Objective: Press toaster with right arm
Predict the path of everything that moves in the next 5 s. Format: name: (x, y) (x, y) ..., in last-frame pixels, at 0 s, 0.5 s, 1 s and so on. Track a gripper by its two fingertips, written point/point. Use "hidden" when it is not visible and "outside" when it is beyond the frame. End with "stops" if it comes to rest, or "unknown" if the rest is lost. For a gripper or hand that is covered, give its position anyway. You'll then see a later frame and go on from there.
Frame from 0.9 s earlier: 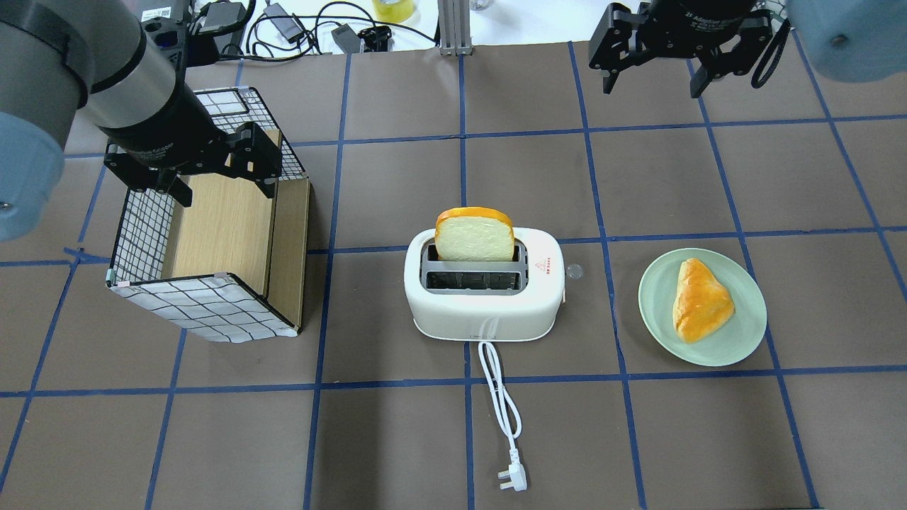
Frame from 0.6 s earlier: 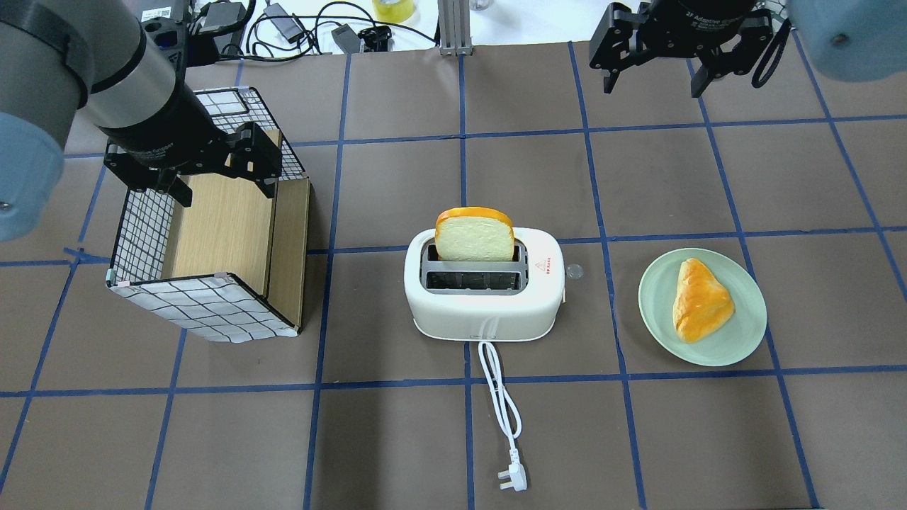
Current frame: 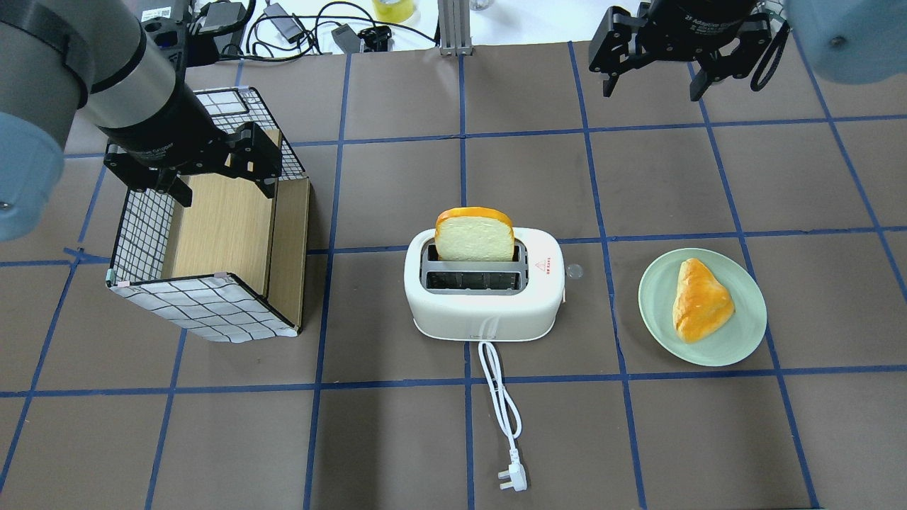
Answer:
right gripper: (607, 93)/(694, 98) (613, 118)/(665, 123) (620, 142)/(636, 147) (604, 185)/(609, 191) (586, 228)/(589, 235) (584, 245)/(587, 252) (580, 251)/(582, 258) (575, 258)/(577, 265) (572, 261)/(575, 268) stops

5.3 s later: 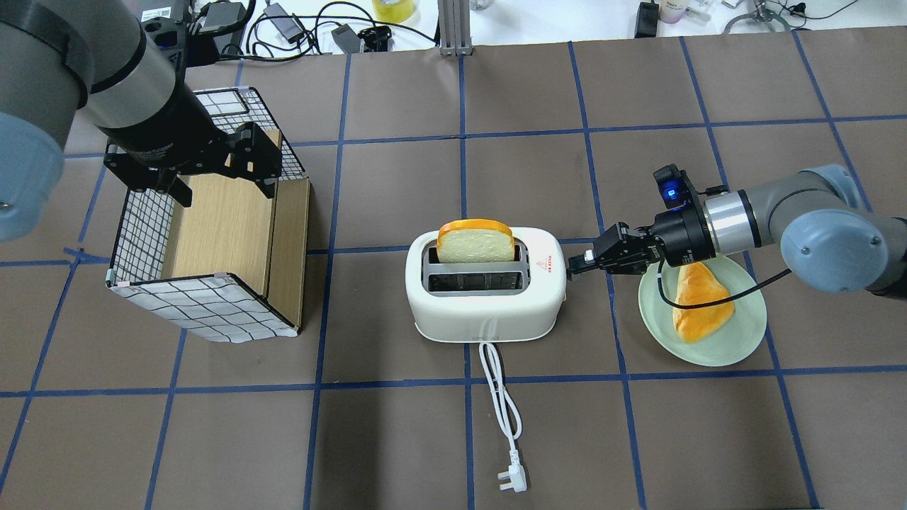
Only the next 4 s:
right gripper: (568, 264)/(571, 271) (567, 268)/(570, 276) (568, 273)/(571, 280) (568, 275)/(571, 282) (573, 261)/(575, 268) (592, 231)/(596, 237) (634, 185)/(638, 190) (669, 143)/(676, 146) (676, 133)/(685, 135)

